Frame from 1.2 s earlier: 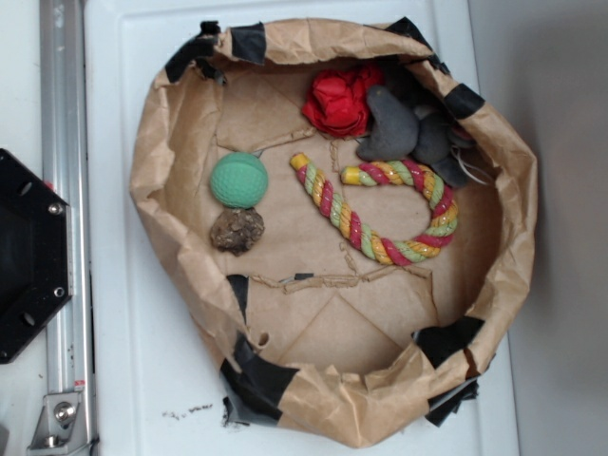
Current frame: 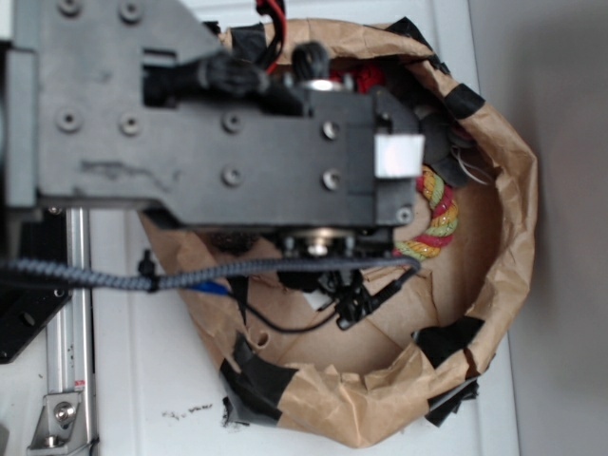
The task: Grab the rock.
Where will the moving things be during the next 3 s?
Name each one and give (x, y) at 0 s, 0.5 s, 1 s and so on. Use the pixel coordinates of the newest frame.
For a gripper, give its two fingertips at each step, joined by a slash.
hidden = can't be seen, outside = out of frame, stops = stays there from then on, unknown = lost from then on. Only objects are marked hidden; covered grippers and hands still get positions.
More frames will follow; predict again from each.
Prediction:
robot's right gripper: (245, 188)/(310, 277) (211, 202)/(267, 271) (228, 221)/(274, 291) (250, 210)/(283, 285) (258, 184)/(289, 246) (267, 178)/(292, 226) (275, 175)/(298, 226)

